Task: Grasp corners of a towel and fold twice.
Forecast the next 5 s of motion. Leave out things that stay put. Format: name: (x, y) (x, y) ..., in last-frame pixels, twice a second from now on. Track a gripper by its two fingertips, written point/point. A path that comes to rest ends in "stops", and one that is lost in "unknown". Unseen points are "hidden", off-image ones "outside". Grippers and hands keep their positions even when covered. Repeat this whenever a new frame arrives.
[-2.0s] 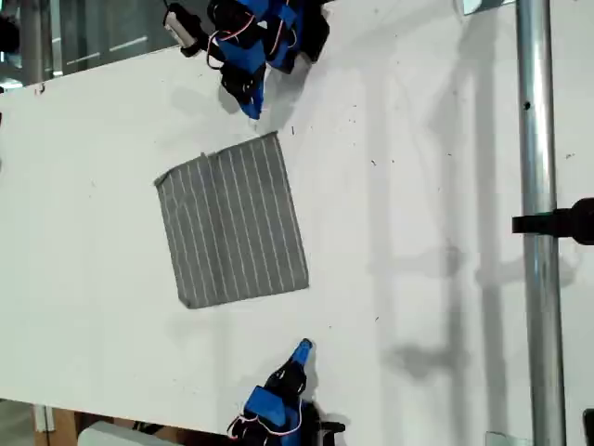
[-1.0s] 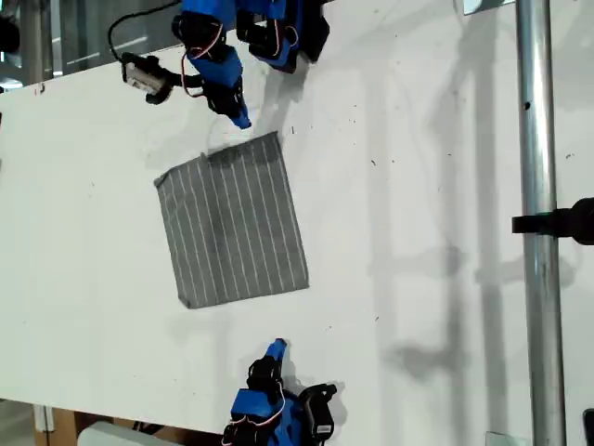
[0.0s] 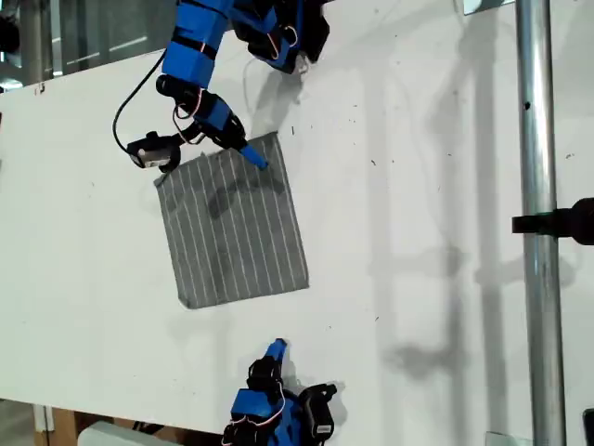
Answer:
gray striped towel: (232, 224) (232, 224) (232, 224) (233, 221) (233, 218) (233, 218) (233, 218) (233, 218) (232, 219) (233, 223) (250, 222)
robot's left gripper: (281, 338)/(281, 338) (282, 338)/(282, 338) (282, 338)/(282, 338) (282, 338)/(282, 338) (278, 335)/(278, 336) (272, 294)/(271, 298) (276, 272)/(262, 294) (292, 264)/(280, 284) (298, 262)/(291, 275) (296, 270)/(295, 271) (313, 276)/(312, 276)
robot's right gripper: (243, 139)/(226, 112) (256, 136)/(243, 109) (264, 135)/(252, 111) (265, 139)/(263, 136) (264, 140)/(264, 139) (264, 140)/(264, 139) (264, 139)/(264, 139) (264, 139)/(264, 139) (265, 139)/(264, 139) (266, 141)/(266, 141) (277, 144)/(277, 143)

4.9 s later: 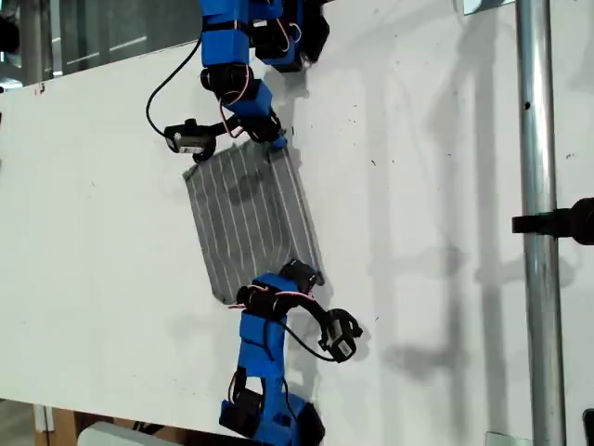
gray striped towel: (252, 221) (233, 230) (210, 238) (219, 234) (224, 230) (226, 230) (226, 230) (226, 230) (226, 230) (230, 222) (236, 206)
robot's left gripper: (313, 274)/(312, 274) (252, 278)/(252, 279) (210, 295)/(210, 295) (235, 290)/(235, 290) (253, 294)/(248, 307) (239, 320)/(234, 346) (266, 336)/(263, 353) (292, 336)/(293, 344) stops
robot's right gripper: (278, 143)/(278, 143) (225, 153)/(225, 153) (170, 183)/(170, 183) (203, 170)/(203, 170) (223, 165)/(221, 158) (200, 139)/(196, 108) (204, 114)/(206, 82) (193, 117)/(198, 86) (205, 168)/(203, 140) (210, 163)/(209, 162) (218, 106)/(218, 105)

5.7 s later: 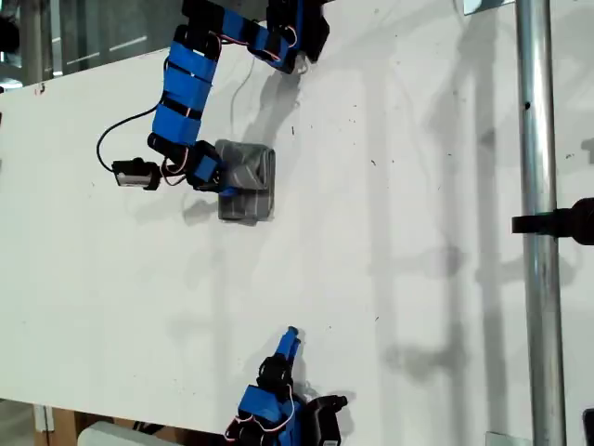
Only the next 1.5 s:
robot's left gripper: (295, 334)/(295, 341) (295, 334)/(296, 341) (299, 340)/(299, 349) (305, 343)/(299, 347)
robot's right gripper: (227, 184)/(227, 176) (187, 170)/(192, 149) (235, 112)/(235, 111) (259, 115)/(262, 110)

